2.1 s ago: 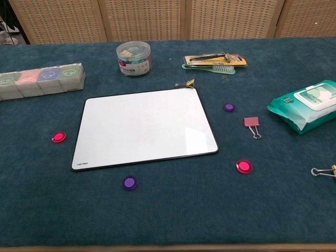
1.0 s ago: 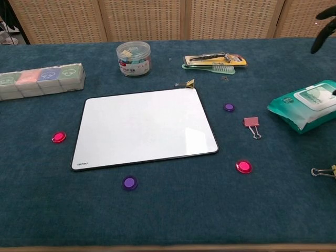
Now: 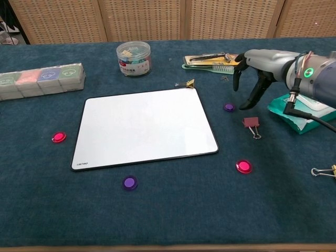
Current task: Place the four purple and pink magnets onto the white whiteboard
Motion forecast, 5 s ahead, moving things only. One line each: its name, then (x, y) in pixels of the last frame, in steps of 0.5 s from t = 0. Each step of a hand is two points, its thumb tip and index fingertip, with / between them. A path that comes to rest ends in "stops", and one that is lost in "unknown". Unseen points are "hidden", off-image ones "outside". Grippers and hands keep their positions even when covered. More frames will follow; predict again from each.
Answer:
purple round magnet: (229, 107) (229, 107) (229, 107) (229, 107) (229, 107) (229, 106) (208, 101) (177, 103) (171, 110) (171, 112) (171, 112)
right robot hand: (240, 108)/(236, 90) (232, 109)/(229, 95) (229, 111)/(226, 98) (230, 113)/(228, 100) (232, 114)/(230, 103) (230, 112)/(229, 103) (210, 107)/(209, 97) (179, 109)/(178, 98) (187, 118)/(181, 98) (213, 132)/(198, 99) (248, 167)/(229, 135)

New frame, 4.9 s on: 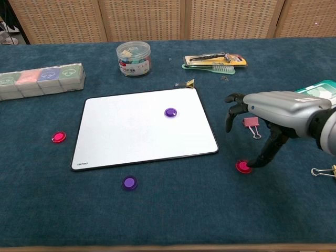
pink round magnet: (244, 166) (244, 166) (244, 166) (245, 167) (230, 151) (183, 136) (165, 141) (160, 147) stops
right robot hand: (248, 165)/(228, 132) (249, 177)/(234, 150) (248, 175)/(239, 156) (248, 175)/(243, 160) (234, 160)/(229, 144) (187, 144)/(184, 130) (167, 150)/(167, 135) (162, 153)/(158, 132) (193, 131)/(184, 103) (267, 101)/(250, 64) outside

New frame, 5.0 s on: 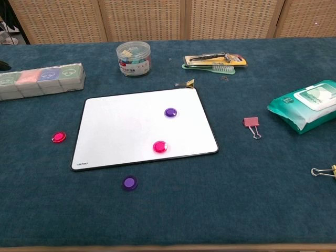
purple round magnet: (130, 183) (130, 183) (130, 183) (130, 183) (130, 183) (130, 183) (126, 183) (122, 177) (118, 145) (112, 111) (107, 108)
left robot hand: (0, 113)/(10, 68) (26, 162)/(75, 115) (76, 180)/(110, 150) (109, 192)/(137, 171) (118, 193)/(145, 174) (124, 195)/(148, 177) (124, 194)/(137, 180) (119, 188)/(132, 174) (116, 155)/(127, 142) (112, 120)/(120, 108) (107, 115)/(114, 104)

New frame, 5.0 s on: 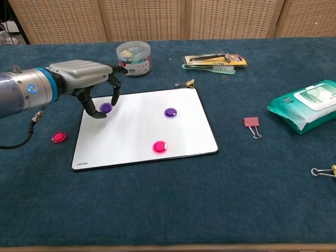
purple round magnet: (106, 108) (116, 107) (122, 111) stops
pink round magnet: (59, 137) (59, 137) (59, 137) (59, 137) (59, 137) (59, 137) (59, 137) (59, 137) (59, 137) (60, 135) (71, 125)
left robot hand: (106, 115)/(113, 104) (117, 113)/(124, 102) (121, 113)/(133, 99) (86, 111)/(101, 95) (58, 136)/(80, 115) (51, 143)/(70, 121) (52, 146)/(71, 125) (53, 146)/(66, 131) (54, 144)/(66, 133) (56, 142)/(67, 132) (66, 131)/(77, 121)

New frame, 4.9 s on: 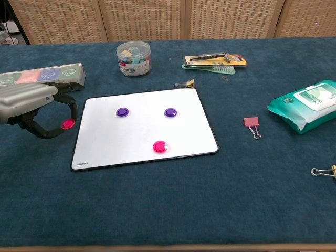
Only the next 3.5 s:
pink round magnet: (68, 124) (92, 130) (95, 134) (96, 134) (102, 134) (106, 137) stops
left robot hand: (63, 130)/(74, 120) (88, 136)/(99, 127) (91, 140)/(102, 131) (92, 140)/(103, 131) (97, 141)/(108, 131) (102, 142)/(113, 133) (102, 143)/(115, 132) (96, 133)/(115, 112)

